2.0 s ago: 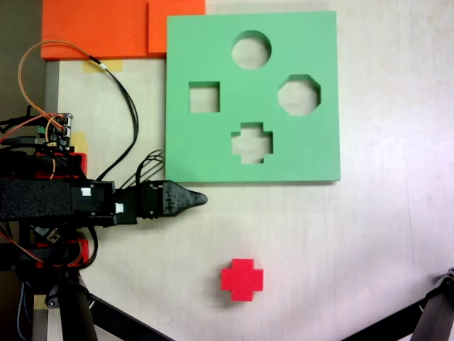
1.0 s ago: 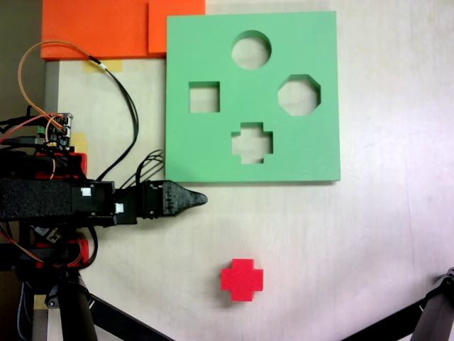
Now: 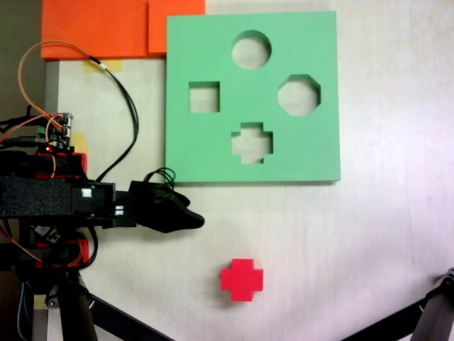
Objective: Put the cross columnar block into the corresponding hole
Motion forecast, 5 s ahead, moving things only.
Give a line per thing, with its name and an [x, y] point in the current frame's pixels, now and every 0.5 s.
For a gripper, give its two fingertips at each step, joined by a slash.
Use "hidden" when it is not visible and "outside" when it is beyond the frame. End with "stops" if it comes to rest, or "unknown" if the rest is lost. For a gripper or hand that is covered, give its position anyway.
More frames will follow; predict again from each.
red cross-shaped block: [242, 280] [242, 280] [242, 280] [242, 280] [242, 280] [242, 280] [242, 280] [242, 278] [243, 243] [244, 186] [243, 147]
gripper: [200, 214]/[172, 205] [203, 227]/[172, 207] [204, 237]/[154, 199] [234, 247]/[172, 198] [252, 274]/[200, 219] [255, 296]/[210, 238] [257, 298]/[214, 241] [236, 283]/[208, 245] [239, 274]/[207, 236] [249, 187]/[205, 164] [248, 160]/[202, 142]

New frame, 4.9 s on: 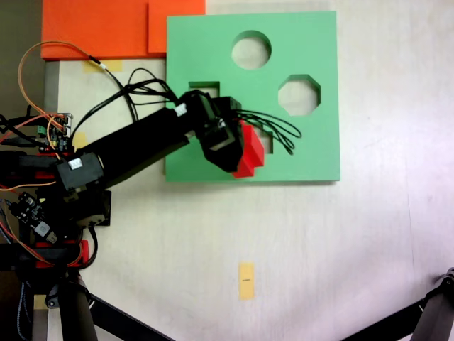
red cross-shaped block: [243, 148] [242, 145] [245, 144] [248, 141] [250, 139] [251, 137] [252, 136] [251, 138] stops
gripper: [248, 160]/[202, 142] [247, 160]/[203, 142] [250, 159]/[206, 140] [259, 153]/[214, 135] [260, 151]/[216, 133] [263, 146]/[219, 129] [264, 147]/[221, 130] [283, 153]/[216, 126] [264, 135]/[185, 117] [212, 184]/[164, 172] [213, 200]/[171, 196]

